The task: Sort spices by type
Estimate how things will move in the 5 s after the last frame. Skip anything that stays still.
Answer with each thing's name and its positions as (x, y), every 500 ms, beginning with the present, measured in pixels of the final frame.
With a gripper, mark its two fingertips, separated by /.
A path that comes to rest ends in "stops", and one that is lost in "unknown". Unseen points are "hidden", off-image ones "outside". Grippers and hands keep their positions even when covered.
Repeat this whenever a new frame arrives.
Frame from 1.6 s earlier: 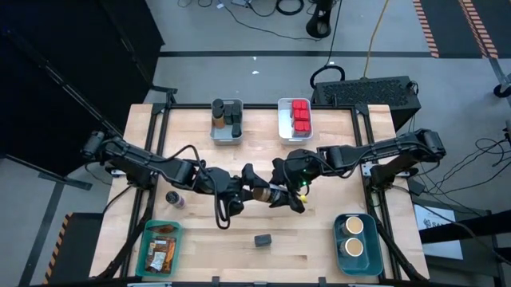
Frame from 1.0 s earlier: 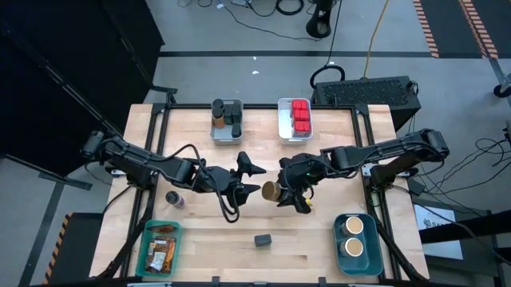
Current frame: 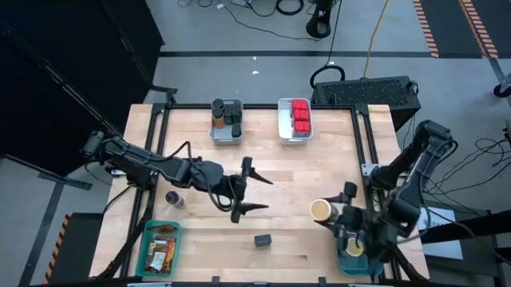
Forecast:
spice jar with tan lid: (323, 211) (337, 218) (348, 226) (350, 242) (344, 230) (326, 222) (314, 219) (307, 215) (303, 210) (298, 208) (293, 207)
robot's left gripper: (273, 182)/(269, 204) (286, 189)/(283, 211) (296, 196)/(292, 219) (294, 211)/(288, 233) (294, 210)/(289, 233) (295, 210)/(291, 232) (295, 204)/(293, 226) (296, 198)/(294, 224) (298, 198)/(295, 224) (299, 192)/(297, 217) (298, 194)/(297, 217)
robot's right gripper: (314, 218)/(317, 200) (329, 221)/(334, 203) (337, 234)/(338, 216) (352, 265)/(347, 246) (336, 238)/(338, 220) (316, 222)/(320, 204) (302, 228)/(303, 209) (296, 220)/(297, 201) (292, 218)/(293, 199) (285, 215)/(287, 196) (282, 213)/(283, 194)

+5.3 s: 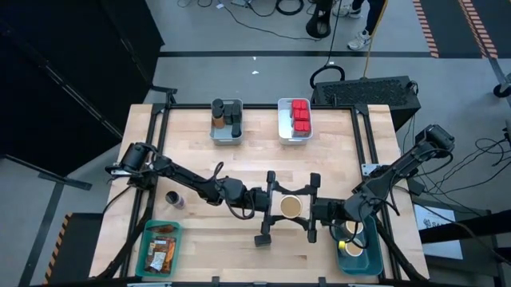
robot's left gripper: (298, 196)/(297, 216) (294, 190)/(295, 209) (290, 187)/(293, 204) (291, 187)/(293, 205) (291, 193)/(292, 211) stops
robot's right gripper: (281, 212)/(282, 194) (291, 214)/(293, 188) (304, 206)/(306, 181) (311, 212)/(312, 189) (307, 218)/(309, 194) (298, 215)/(299, 191) (297, 215)/(298, 192) (297, 215)/(298, 192) (296, 215)/(298, 192) (292, 216)/(293, 193) (290, 215)/(291, 194)

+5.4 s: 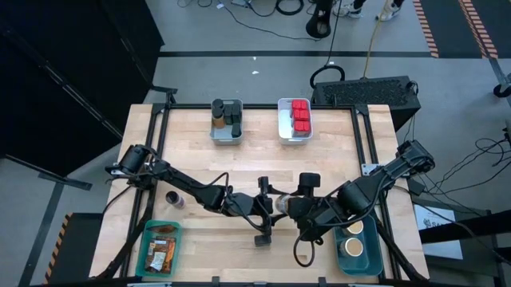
spice jar with tan lid: (291, 205) (299, 207) (326, 217) (353, 236) (376, 254) (376, 256) (373, 255) (367, 254) stops
robot's right gripper: (291, 214)/(291, 197) (295, 214)/(296, 198) (325, 223)/(324, 206) (354, 239)/(355, 222) (377, 261)/(382, 246) (378, 267)/(383, 253) (373, 262)/(377, 248) (367, 261)/(370, 246) stops

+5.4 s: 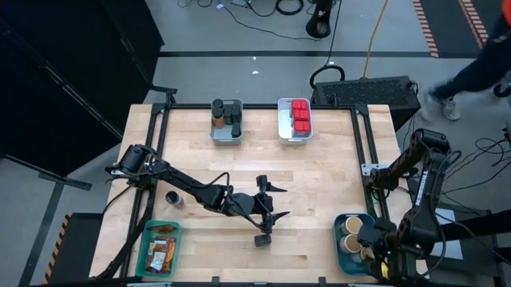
black rectangular spice tin: (263, 240) (263, 240) (263, 240) (263, 240) (263, 240) (263, 240) (262, 238) (262, 229) (262, 217) (239, 155) (230, 132)
robot's left gripper: (288, 191)/(290, 211) (285, 196)/(286, 217) (266, 211)/(263, 233) (252, 231)/(249, 253) (261, 228)/(259, 249) (266, 231)/(264, 251) (266, 233)/(265, 246) (264, 226)/(264, 234) (264, 213)/(265, 221) (240, 151)/(246, 157) (224, 123)/(230, 126)
robot's right gripper: (364, 263)/(368, 246) (346, 242)/(350, 227) (318, 205)/(324, 188) (313, 201)/(320, 184) (312, 202)/(319, 185) (312, 202)/(319, 185) (312, 202)/(319, 185) (312, 202)/(319, 184) (312, 202)/(319, 184) (312, 202)/(319, 184) (310, 198)/(318, 181)

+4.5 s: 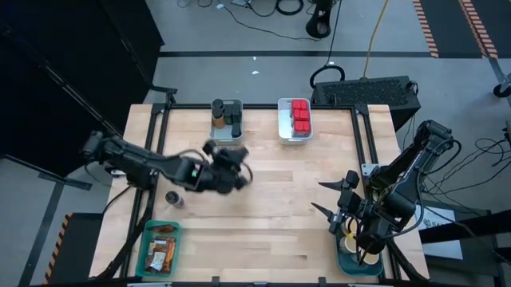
black rectangular spice tin: (239, 155) (230, 132) (229, 130) (229, 128) (230, 126) (227, 127) stops
robot's left gripper: (240, 151)/(246, 157) (224, 123)/(230, 126) (221, 117)/(228, 120) (222, 117)/(228, 119) (223, 113)/(230, 115) (219, 119)/(226, 121) (219, 120)/(225, 122) (223, 120)/(229, 122) (223, 123)/(230, 125) stops

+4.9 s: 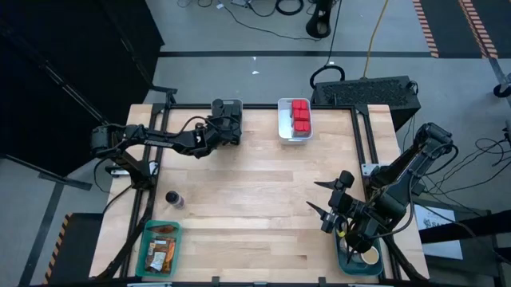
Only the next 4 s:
robot's left gripper: (223, 124)/(231, 126) (225, 124)/(233, 127) (218, 130)/(219, 130) (221, 132)/(221, 132) (226, 132)/(226, 132) (224, 131)/(224, 131) (229, 135)/(229, 135) (233, 174)/(233, 174) (230, 184)/(230, 184)

